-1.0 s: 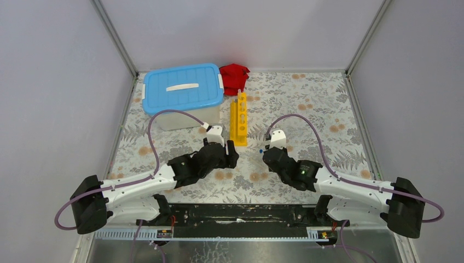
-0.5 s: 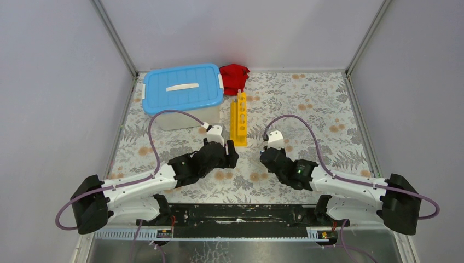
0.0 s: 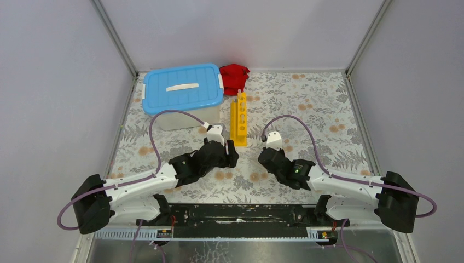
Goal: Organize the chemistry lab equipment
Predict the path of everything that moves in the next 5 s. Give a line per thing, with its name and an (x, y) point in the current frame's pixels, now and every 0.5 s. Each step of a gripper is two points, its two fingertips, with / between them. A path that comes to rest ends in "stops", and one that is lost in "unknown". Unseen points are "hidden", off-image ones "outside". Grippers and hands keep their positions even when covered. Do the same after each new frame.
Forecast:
robot's left gripper: (224, 153)/(238, 155) (224, 154)/(237, 156) (224, 154)/(237, 156) (224, 155)/(237, 156) (225, 155)/(237, 156) (224, 155)/(237, 156) (224, 154)/(237, 156) (224, 154)/(236, 155) (224, 153)/(237, 155) (223, 152)/(236, 153) (215, 112)/(233, 111)
robot's right gripper: (269, 158)/(271, 157) (268, 159)/(273, 157) (268, 156)/(274, 155) (265, 157)/(274, 153) (264, 159)/(273, 154) (263, 160)/(273, 155) (264, 159)/(273, 154) (264, 156)/(274, 152) (265, 155)/(275, 150) (264, 149)/(275, 144) (274, 111)/(292, 110)

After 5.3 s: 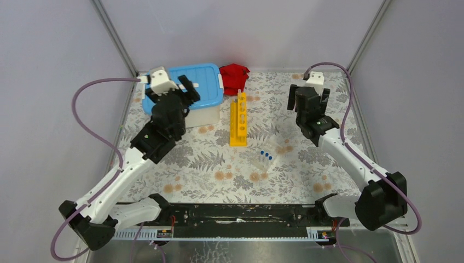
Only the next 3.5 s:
storage box with blue lid: (183, 97) (183, 97) (183, 97) (183, 97) (183, 97) (183, 96) (182, 89) (181, 84)
robot's left gripper: (169, 89)/(189, 82) (152, 99)/(168, 93) (164, 93)/(180, 91) (165, 105)/(177, 103) (188, 128)/(195, 126) (181, 120)/(189, 117) (177, 110)/(185, 107) (175, 108)/(191, 104)
robot's right gripper: (297, 98)/(318, 101) (301, 107)/(322, 111) (299, 106)/(319, 112) (299, 106)/(319, 112) (300, 104)/(320, 111) (299, 105)/(319, 111) (297, 106)/(317, 112) (296, 110)/(316, 116)

